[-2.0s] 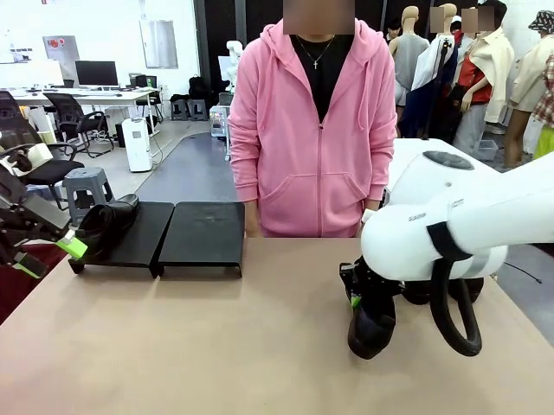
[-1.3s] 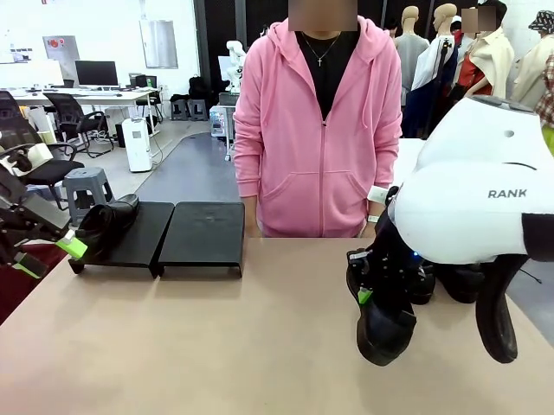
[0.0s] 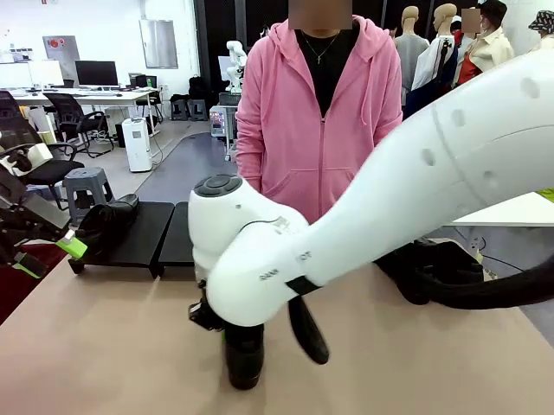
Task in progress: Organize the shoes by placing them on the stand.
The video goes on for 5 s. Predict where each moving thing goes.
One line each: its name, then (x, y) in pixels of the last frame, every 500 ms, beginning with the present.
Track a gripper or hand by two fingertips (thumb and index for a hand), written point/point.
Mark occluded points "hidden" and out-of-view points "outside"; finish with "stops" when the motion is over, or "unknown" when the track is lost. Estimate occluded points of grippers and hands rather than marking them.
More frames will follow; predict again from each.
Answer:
black leather shoe: (244, 337) (229, 342) stops
robot's left gripper: (82, 254)/(45, 272) (82, 254)/(45, 272) (82, 254)/(45, 272) (82, 254)/(45, 272) (81, 254)/(45, 272) (82, 254)/(45, 272) (82, 254)/(45, 272) (82, 254)/(45, 272) (82, 254)/(45, 272) (199, 292)/(140, 303) (217, 286)/(163, 288)
robot's right gripper: (225, 337)/(223, 337) (220, 332)/(204, 332) (234, 308)/(197, 308) (342, 244)/(295, 234) (472, 255)/(449, 224) (507, 279)/(484, 246) stops

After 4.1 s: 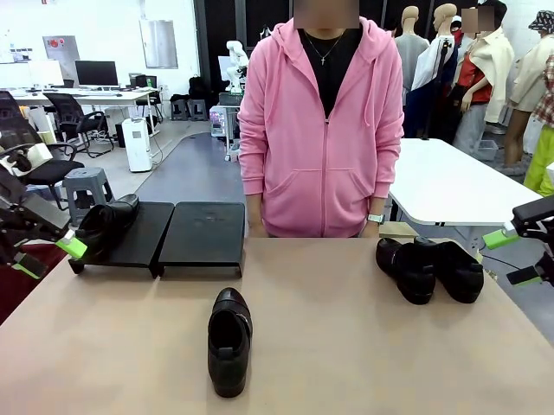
black leather shoe: (229, 342) (229, 342) (229, 342) (229, 342) (229, 342) (229, 342) (227, 334) (215, 300) (186, 247) (181, 253) (159, 224)
robot's left gripper: (87, 255)/(48, 273) (221, 298)/(162, 307) (215, 288)/(162, 289) (224, 338)/(174, 340) (229, 345)/(185, 349) (215, 345)/(193, 347) (209, 340)/(207, 340) (203, 289)/(201, 290) (164, 250)/(162, 249) (165, 256)/(164, 256) (128, 220)/(126, 220)

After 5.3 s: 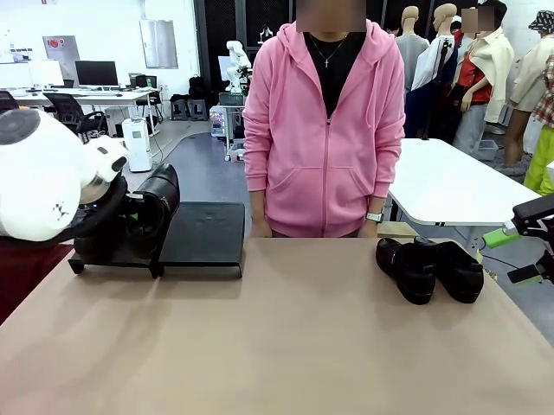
black leather shoe: (153, 211) (148, 210) (141, 217) (137, 220) (129, 239) stops
robot's left gripper: (134, 216)/(133, 216) (129, 219)/(128, 219) (119, 224)/(118, 224) (121, 223)/(119, 223) (124, 215)/(109, 217) (147, 214)/(115, 218) (229, 235)/(194, 244) (178, 235)/(144, 250) (116, 271)/(88, 279) stops

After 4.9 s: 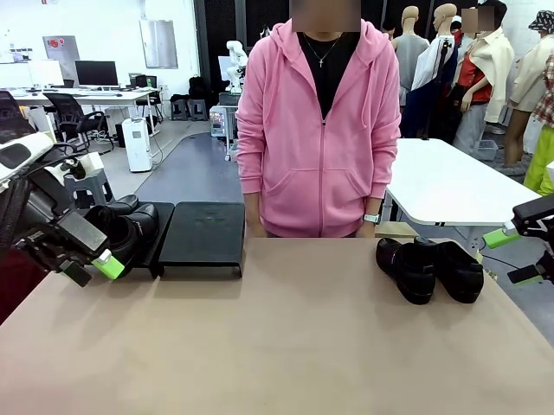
robot's right gripper: (509, 279)/(487, 244) (509, 279)/(487, 244) (498, 278)/(467, 248) (459, 264)/(418, 254) (461, 261)/(421, 250) (456, 256)/(421, 249) (447, 259)/(413, 251) (439, 257)/(405, 251) (436, 264)/(402, 260) (430, 269)/(409, 266) (425, 271)/(422, 270)

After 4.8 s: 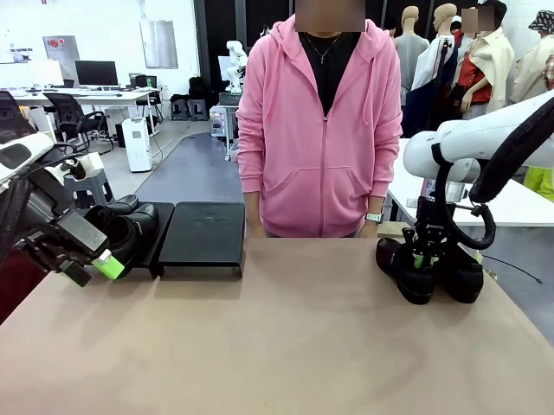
black leather shoe: (407, 270) (403, 269) (408, 280) (420, 293) (363, 307) (288, 321) (270, 331) (269, 338) stops
robot's right gripper: (428, 271)/(417, 269) (422, 270)/(421, 269) (428, 267)/(427, 267) (453, 297)/(452, 296) (387, 314)/(385, 314) (297, 332)/(296, 331) (284, 344)/(278, 342) (326, 309)/(301, 300) (499, 292)/(468, 272) (525, 304)/(496, 283) (526, 300)/(497, 279)

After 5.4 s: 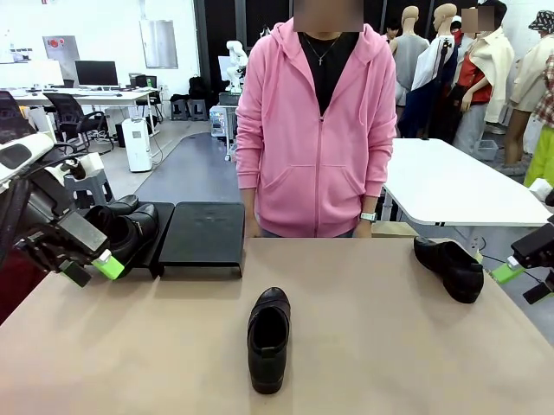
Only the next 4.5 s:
black leather shoe: (268, 340) (268, 340) (268, 340) (268, 340) (268, 340) (264, 335) (243, 308) (223, 282) (206, 268) (200, 271)
hand on the left: (260, 235)/(254, 243) (255, 234)/(248, 242) (240, 230)/(234, 239) (250, 233)/(243, 241) stops
hand on the right: (353, 239)/(358, 247) (357, 237)/(362, 246) (364, 234)/(370, 242) stops
robot's left gripper: (118, 274)/(89, 282) (269, 303)/(219, 295) (329, 319)/(278, 304) (317, 320)/(267, 310) (307, 351)/(260, 348) (303, 349)/(270, 346) (290, 346)/(278, 345) (271, 306)/(268, 306) (203, 274)/(200, 274) (224, 278)/(221, 277)

